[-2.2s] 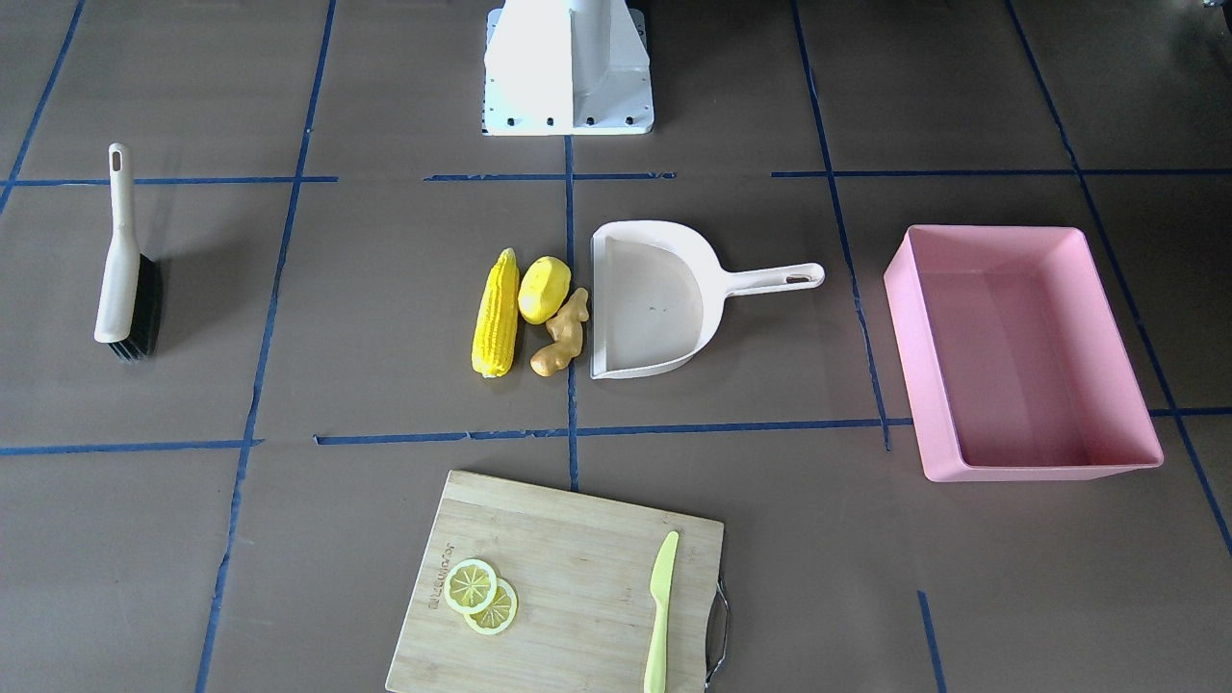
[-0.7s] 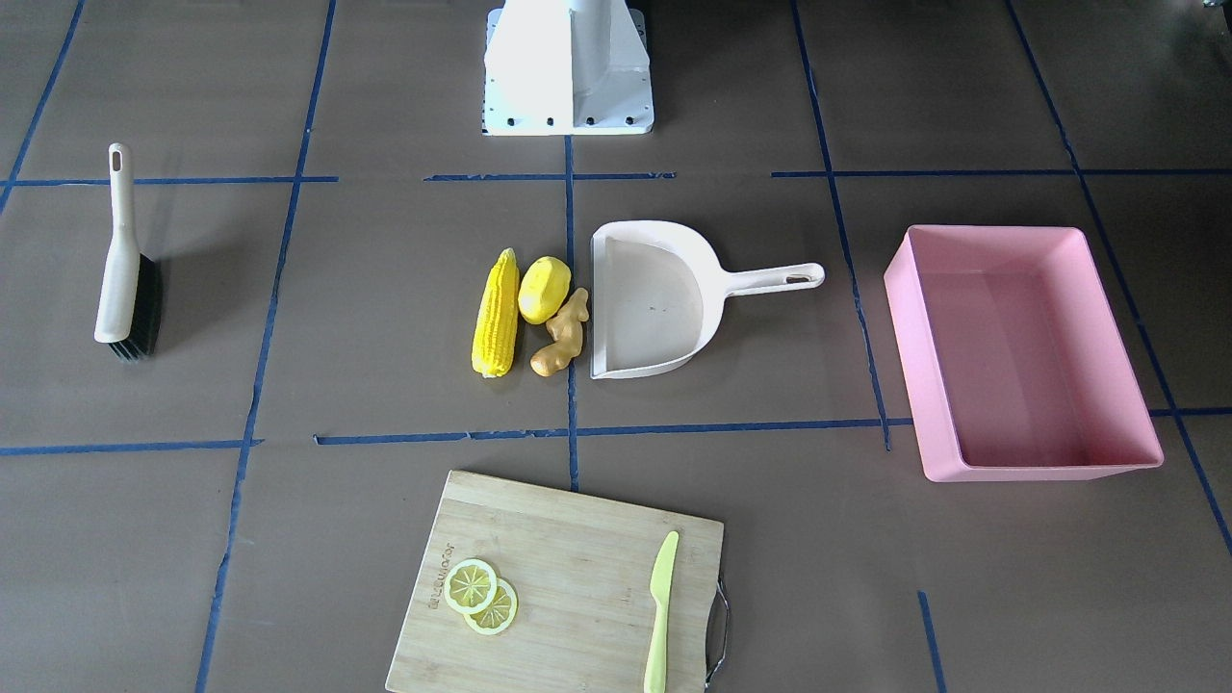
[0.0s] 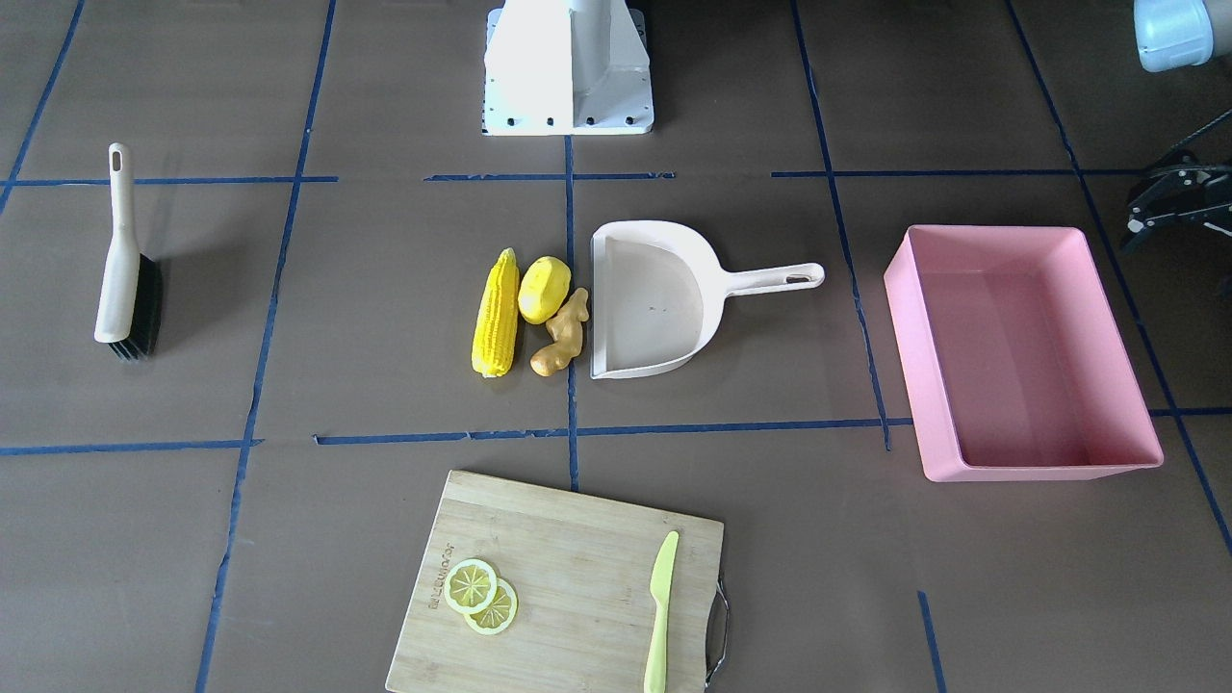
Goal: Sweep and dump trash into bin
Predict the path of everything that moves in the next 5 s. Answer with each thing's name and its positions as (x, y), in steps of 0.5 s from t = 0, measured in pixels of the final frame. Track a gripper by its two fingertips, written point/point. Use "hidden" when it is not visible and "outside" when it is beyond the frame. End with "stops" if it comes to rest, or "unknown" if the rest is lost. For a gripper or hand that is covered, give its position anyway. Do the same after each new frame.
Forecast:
white hand brush with black bristles: (125, 281) (125, 281) (125, 281) (125, 281) (125, 281) (125, 281) (125, 281) (120, 277) (115, 273) (131, 272) (159, 274)
robot's left gripper: (1214, 285)/(1126, 248) (1124, 302)/(1045, 256) (1090, 306)/(1014, 257) (1071, 314)/(997, 265) (1069, 318)/(995, 270) (1068, 321)/(994, 272) (1067, 321)/(993, 273) (1067, 322)/(993, 273) (1001, 314)/(937, 258) (920, 304)/(880, 239) (824, 283)/(807, 218)
robot's right gripper: outside outside (30, 205)/outside (108, 201)/(39, 201) (150, 211)/(82, 212) (160, 214)/(99, 215) (156, 216)/(109, 217) (144, 215)/(125, 216) (150, 208)/(131, 209) (158, 205)/(139, 207) (181, 205)/(162, 207)

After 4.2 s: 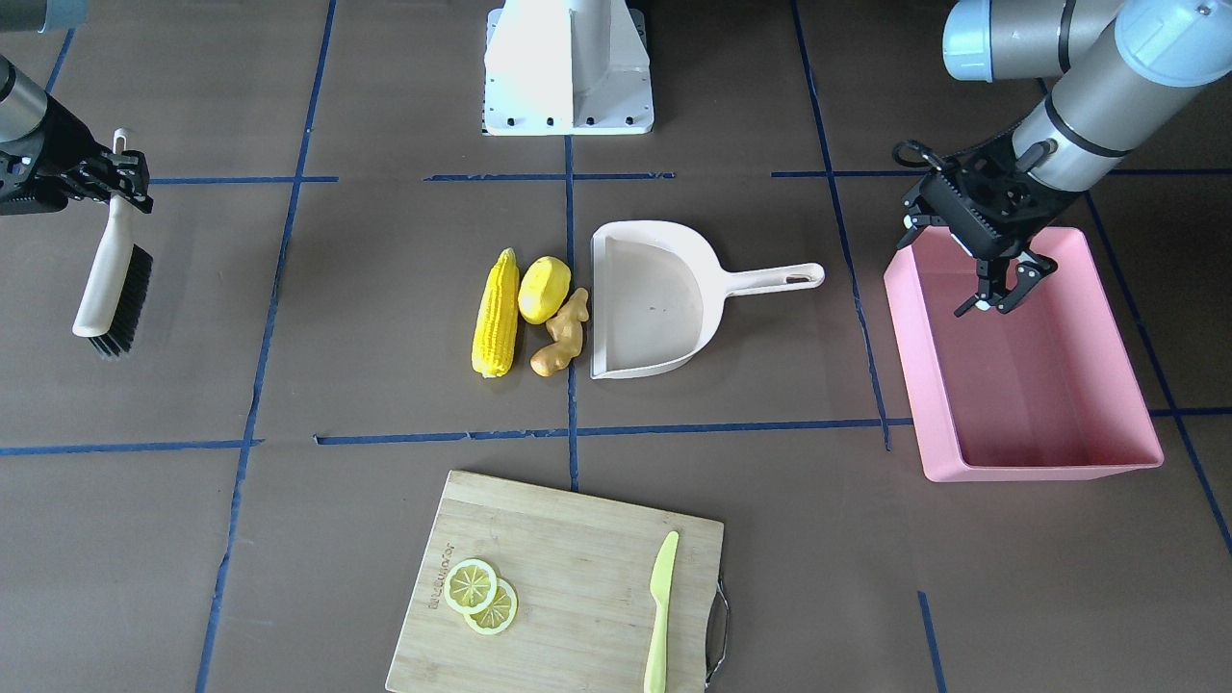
white hand brush with black bristles: (114, 271) (142, 273) (170, 274) (189, 275) (198, 273) (208, 272) (226, 270) (245, 269) (263, 268) (313, 259) (366, 248)
robot's left gripper: (961, 310)/(906, 249) (879, 296)/(850, 230) (801, 278)/(788, 214) (780, 297)/(769, 233) (777, 308)/(766, 246) (767, 308)/(759, 248) (761, 306)/(754, 248) (770, 312)/(763, 268) (780, 303)/(776, 282) stops
robot's right gripper: (151, 207)/(132, 209) (164, 204)/(146, 206) (196, 206)/(177, 208) (228, 206)/(208, 208) (234, 204)/(214, 206) (239, 202)/(219, 204) (249, 200)/(229, 202) (270, 200)/(250, 202) (287, 198)/(267, 200) (320, 189)/(301, 192) (378, 180)/(358, 182)

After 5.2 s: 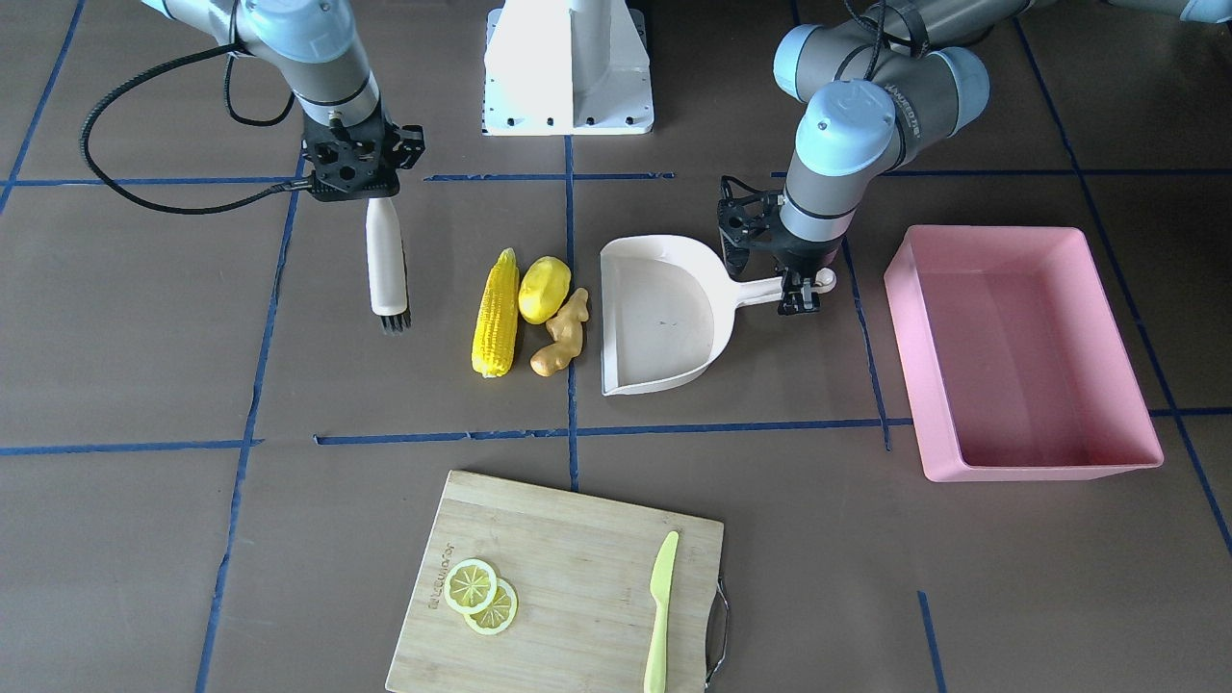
white hand brush with black bristles: (385, 244) (419, 271) (457, 286) (502, 279) (547, 271) (581, 266) (608, 263) (606, 268) (595, 273) (533, 273) (471, 273)
white dustpan: (676, 310) (672, 310) (670, 310) (669, 310) (668, 310) (665, 310) (662, 310) (660, 308) (657, 305) (645, 298) (634, 291)
yellow corn cob: (497, 316) (497, 316) (508, 314) (545, 307) (582, 300) (616, 297) (645, 297) (645, 298) (643, 297) (631, 290) (618, 282)
oval yellow potato: (545, 289) (545, 289) (553, 285) (579, 272) (605, 259) (634, 256) (661, 257) (671, 263) (678, 267) (667, 260) (656, 254)
tan ginger root: (562, 335) (562, 335) (575, 334) (613, 332) (652, 330) (676, 321) (693, 312) (691, 315) (687, 317) (677, 310) (666, 303)
robot's left gripper: (785, 310)/(781, 290) (783, 310)/(779, 289) (779, 309)/(775, 289) (777, 308)/(773, 288) (778, 311)/(774, 291) (774, 312)/(770, 292) (774, 312)/(770, 292) (775, 313)/(771, 293) (768, 304)/(764, 284) (755, 288)/(751, 267) (742, 285)/(737, 264)
robot's right gripper: (394, 179)/(374, 180) (423, 207)/(404, 207) (462, 228)/(443, 228) (505, 215)/(488, 216) (551, 210)/(533, 211) (579, 202)/(562, 204) (612, 204)/(594, 205) (623, 206)/(605, 208) (603, 211)/(584, 212) (588, 216)/(568, 217) (514, 207)/(493, 207)

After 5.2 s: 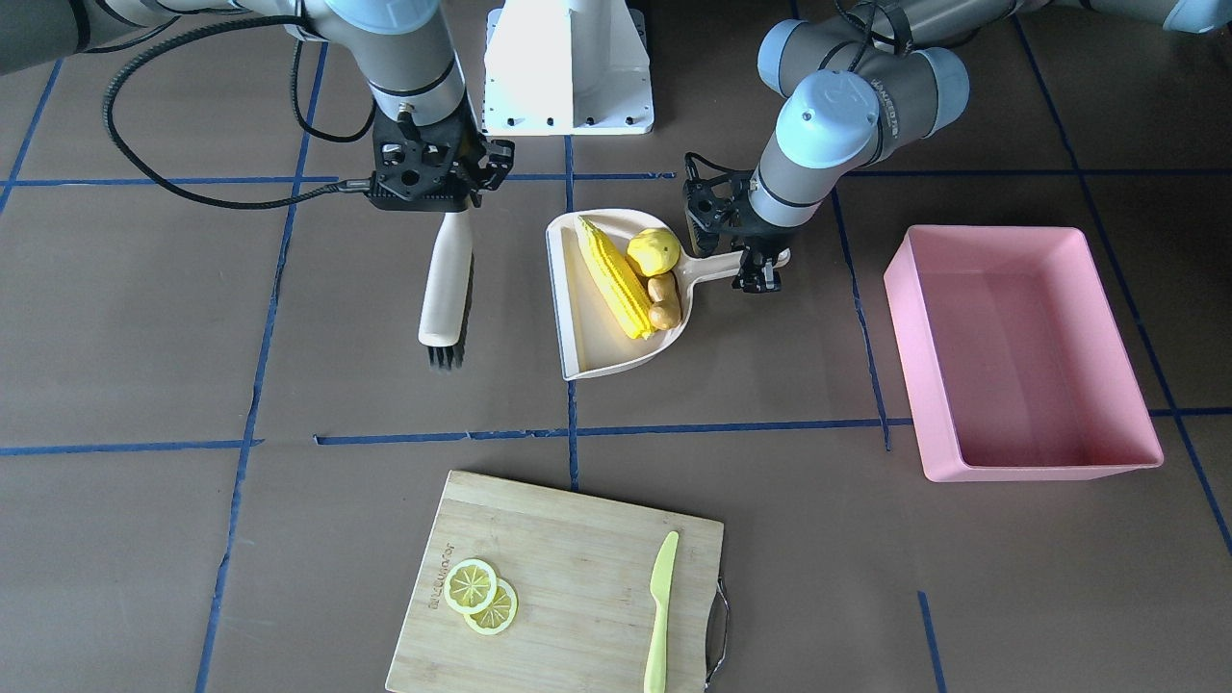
white hand brush with black bristles: (449, 273) (345, 266) (282, 263) (218, 269) (159, 279) (120, 279) (96, 279) stops
white dustpan: (629, 289) (624, 287) (667, 287) (743, 284) (850, 282) (961, 286) (1050, 292) (1104, 299) (1158, 307) (1169, 300) (1151, 284)
yellow corn cob: (614, 279) (609, 276) (646, 279) (717, 279) (820, 278) (927, 287) (996, 314) (1007, 368) (1018, 421) (1023, 444) (1024, 446)
oval yellow potato: (653, 252) (649, 249) (696, 245) (772, 238) (872, 232) (974, 235) (1035, 252) (1032, 289) (1029, 326) (1011, 348) (983, 361)
tan ginger root: (662, 300) (662, 300) (711, 309) (791, 311) (899, 309) (1006, 311) (1082, 314) (1111, 318) (1140, 322) (1113, 328) (1049, 337)
robot's left gripper: (739, 284)/(734, 263) (736, 280)/(731, 258) (777, 283)/(769, 260) (866, 258)/(855, 233) (995, 263)/(980, 238) (1114, 257)/(1096, 233) (1183, 232)/(1165, 210) outside/(1230, 204) outside outside outside
robot's right gripper: (478, 201)/(457, 201) (385, 196)/(362, 194) (315, 186)/(291, 184) (258, 198)/(234, 196) (177, 208)/(151, 208) (134, 207)/(108, 207) stops

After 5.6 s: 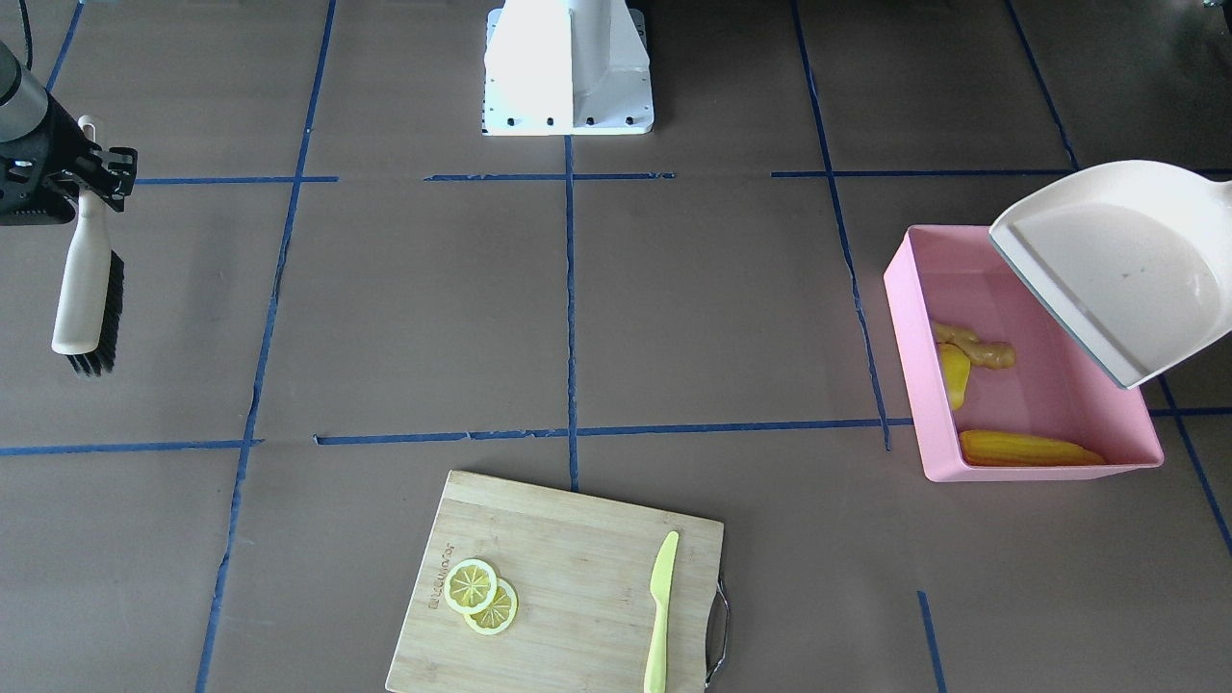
white hand brush with black bristles: (87, 279) (76, 283) (75, 290) (80, 297) (86, 301) (98, 303) (111, 304) stops
white dustpan: (1130, 264) (1096, 262) (998, 261) (877, 261) (826, 265) (785, 269) (747, 273) (712, 278) (681, 284) (674, 286) (669, 287)
robot's left gripper: outside outside/(1215, 165) (1136, 206)/(1115, 182) (1000, 217)/(985, 191) (954, 227)/(940, 203) (902, 232)/(892, 208) (867, 250)/(858, 226) (818, 276)/(813, 254) (784, 282)/(781, 260) (774, 297)/(771, 275) (763, 293)/(761, 272)
robot's right gripper: (120, 204)/(96, 205) (110, 206)/(86, 207) (109, 226)/(89, 227) (119, 226)/(99, 226) (124, 230)/(105, 231) (136, 238)/(100, 239) (145, 238)/(81, 239) (105, 248)/(36, 247) (79, 250)/(7, 249) stops

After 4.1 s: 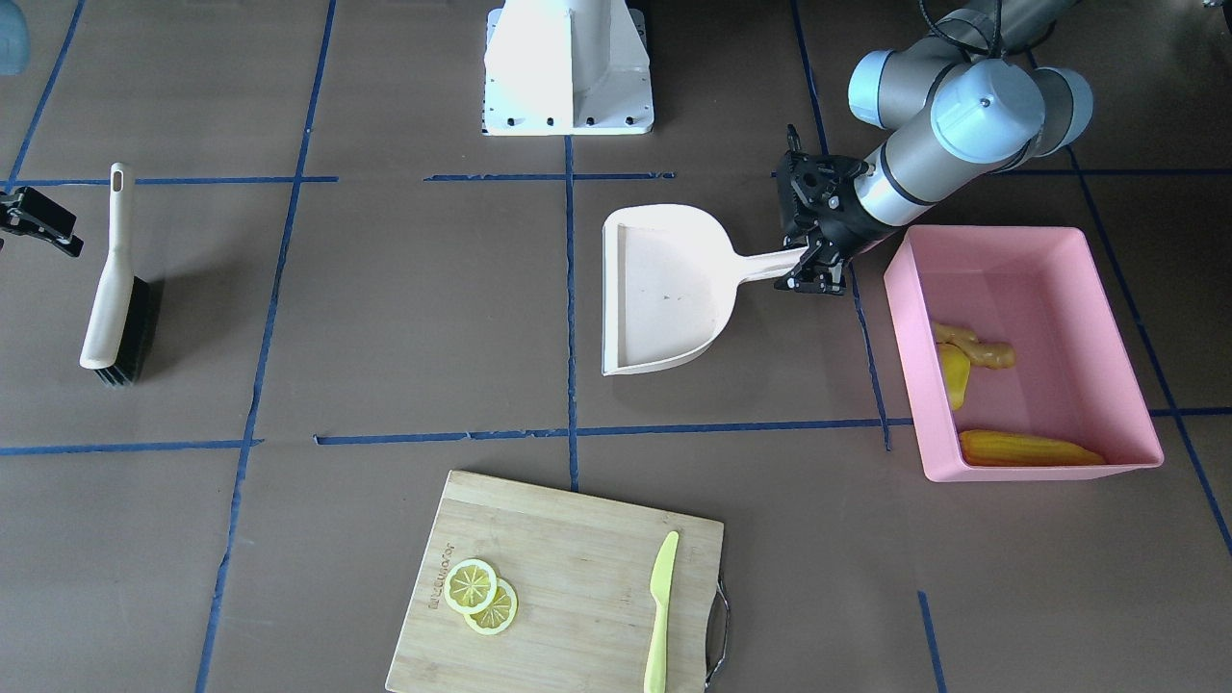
robot's left gripper: (781, 284)/(778, 262) (773, 297)/(770, 275) (762, 292)/(760, 271) (761, 290)/(759, 268) (780, 304)/(771, 249) (783, 292)/(770, 231) (833, 249)/(809, 186) (982, 241)/(930, 184) outside/(1151, 218) outside outside
robot's right gripper: (78, 250)/(6, 249) (76, 251)/(3, 249) (75, 250)/(2, 249) (75, 250)/(2, 248) (74, 250)/(1, 248) (74, 250)/(1, 248) (69, 251)/outside (54, 253)/outside (0, 265)/outside outside outside

